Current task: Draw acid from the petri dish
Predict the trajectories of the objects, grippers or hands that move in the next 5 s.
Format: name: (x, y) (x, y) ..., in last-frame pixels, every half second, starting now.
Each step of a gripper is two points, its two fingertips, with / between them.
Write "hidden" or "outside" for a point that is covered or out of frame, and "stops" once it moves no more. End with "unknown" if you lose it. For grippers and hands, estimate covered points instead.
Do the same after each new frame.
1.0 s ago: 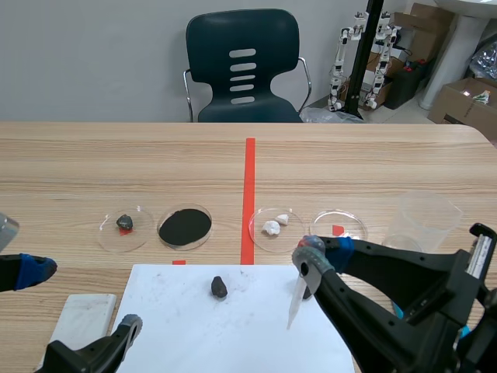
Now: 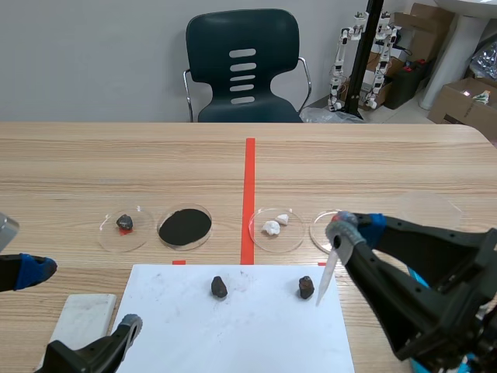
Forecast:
clear plastic pipette: (331, 260) (348, 215) (360, 189) (367, 172) (353, 191) (351, 205) stops
right gripper: (332, 228)/(340, 218) (350, 182)/(357, 175) (366, 158)/(373, 153) (375, 143)/(382, 139) (360, 161)/(367, 158) (358, 175)/(364, 172) (359, 178)/(365, 174) stops

